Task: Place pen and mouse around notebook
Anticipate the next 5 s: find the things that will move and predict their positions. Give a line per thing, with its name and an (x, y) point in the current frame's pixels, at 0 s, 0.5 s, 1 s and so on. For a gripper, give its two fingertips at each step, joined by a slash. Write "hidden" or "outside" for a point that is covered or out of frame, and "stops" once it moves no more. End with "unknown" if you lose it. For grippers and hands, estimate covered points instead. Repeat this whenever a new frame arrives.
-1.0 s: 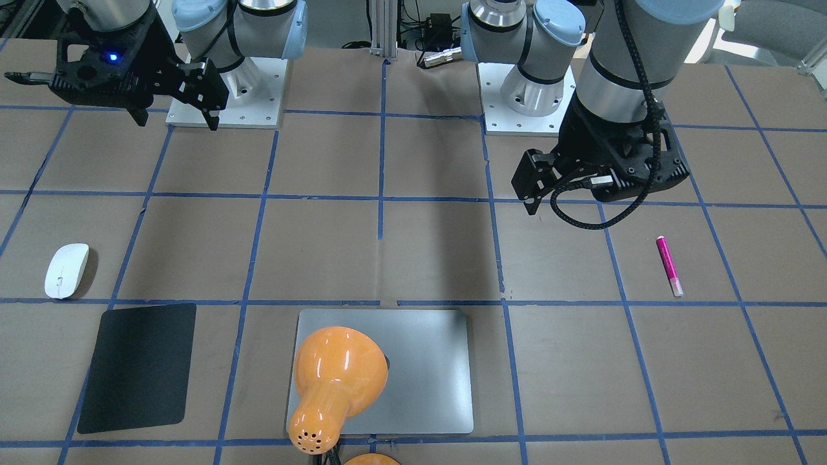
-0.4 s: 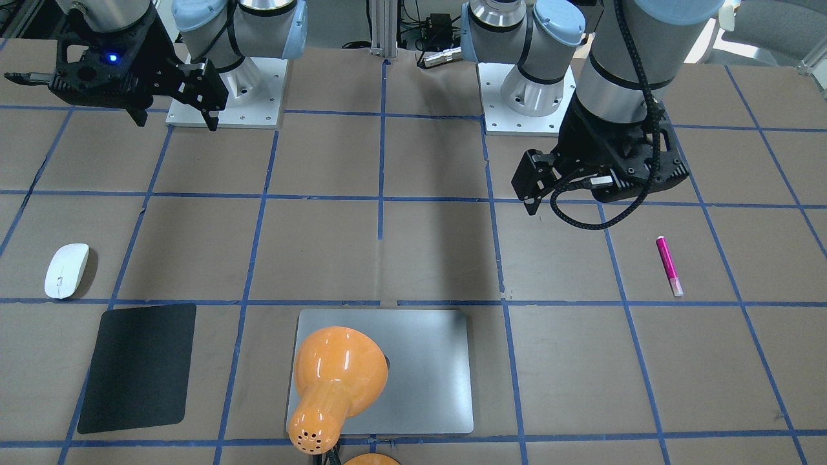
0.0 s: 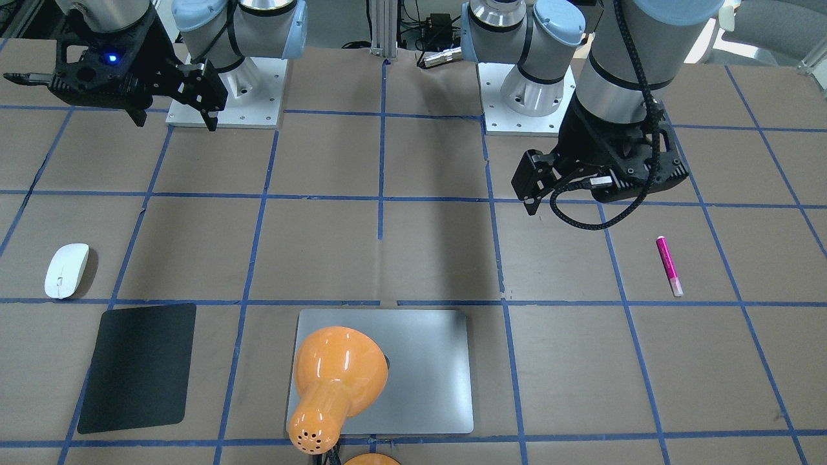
pink pen: (669, 266) (669, 266) (669, 266) (669, 266) (669, 266) (669, 266) (669, 266) (669, 266) (669, 266) (599, 271) (508, 270)
robot's left gripper: (592, 196)/(531, 209) (595, 194)/(534, 205) (647, 198)/(587, 203) (703, 230)/(648, 231) (709, 251)/(662, 248) (686, 259)/(646, 255) (682, 265)/(643, 262) (667, 267)/(656, 266) (664, 266)/(656, 266) (600, 269)/(595, 272) (504, 278)/(499, 284)
robot's right gripper: (211, 126)/(146, 122) (207, 127)/(141, 122) (177, 134)/(111, 124) (120, 175)/(58, 159) (50, 209)/outside (16, 243)/outside (53, 257)/outside (76, 267)/(24, 266) (86, 270)/(37, 269) (91, 269)/(45, 270) (89, 270)/(47, 270)

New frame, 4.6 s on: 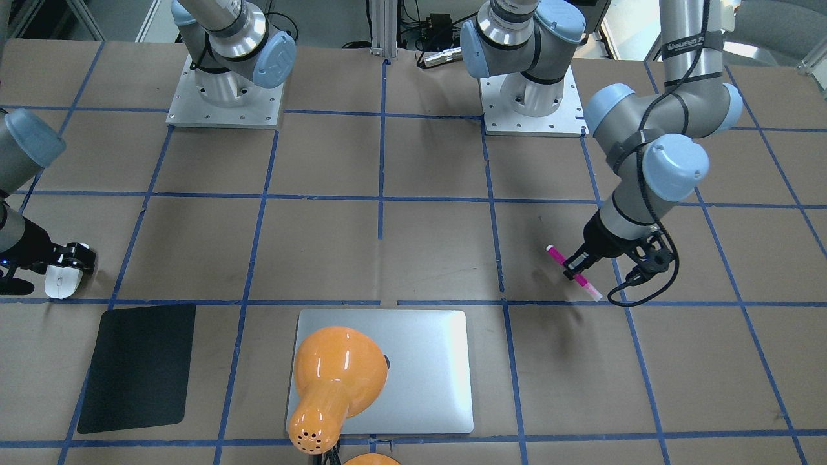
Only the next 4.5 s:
pink pen: (574, 273) (480, 269) (411, 265) (398, 261) (385, 258) (379, 256) stops
white computer mouse: (67, 270) (66, 270) (67, 279) (74, 308) (81, 338) (96, 360) (121, 374) (133, 380) stops
robot's left gripper: (574, 272)/(568, 277) (473, 275)/(469, 281) (401, 257)/(398, 264) (382, 250)/(380, 257) (378, 253)/(377, 261) (381, 245)/(377, 269) (396, 230)/(376, 268) (468, 200)/(424, 224) (557, 176)/(496, 177) (562, 177)/(500, 176)
robot's right gripper: (92, 269)/(46, 269) (87, 270)/(49, 270) (80, 270)/(49, 269) (61, 278)/(26, 277) (86, 317)/(48, 319) (135, 367)/(97, 372) (154, 373)/(117, 378) (154, 369)/(110, 372) (145, 343)/(87, 341) (170, 246)/(110, 238)

